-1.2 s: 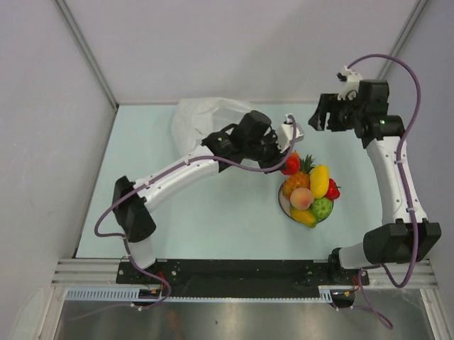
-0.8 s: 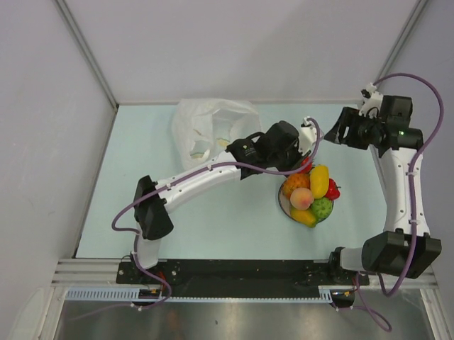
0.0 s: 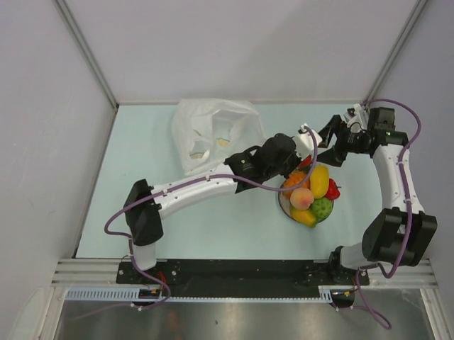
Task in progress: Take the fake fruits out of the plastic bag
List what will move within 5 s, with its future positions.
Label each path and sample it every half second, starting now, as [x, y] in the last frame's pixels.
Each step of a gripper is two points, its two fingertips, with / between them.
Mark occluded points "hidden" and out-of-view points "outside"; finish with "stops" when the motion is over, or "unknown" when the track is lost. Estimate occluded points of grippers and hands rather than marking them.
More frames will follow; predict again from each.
red fake apple: [304, 161] [310, 163] [316, 164] [316, 167] [315, 172] [314, 175] [314, 177] [313, 180] [312, 181] stops
robot's left gripper: [294, 157]/[298, 161] [296, 157]/[300, 161] [291, 155]/[305, 179] [258, 149]/[273, 173] [281, 199]/[281, 199] [291, 214]/[291, 214] [294, 214]/[294, 214] [295, 214]/[295, 214] stops
robot's right gripper: [305, 144]/[313, 158] [299, 147]/[305, 157] [313, 152]/[318, 158] [310, 161]/[319, 162] [308, 167]/[317, 165] [308, 168]/[317, 165] [306, 172]/[314, 169] [305, 175]/[314, 172] [304, 177]/[313, 172] stops

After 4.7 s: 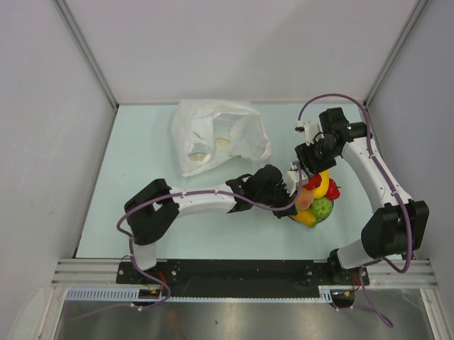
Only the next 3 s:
robot's left gripper: [297, 213]/[297, 213] [297, 212]/[297, 212] [298, 212]/[298, 212] [299, 211]/[299, 211] [299, 213]/[299, 213] [291, 214]/[291, 214] [238, 144]/[253, 164]
robot's right gripper: [303, 178]/[314, 172] [301, 179]/[314, 172] [301, 179]/[316, 172] [301, 173]/[317, 166] [302, 172]/[318, 165] [306, 168]/[325, 162] [350, 136]/[375, 145]

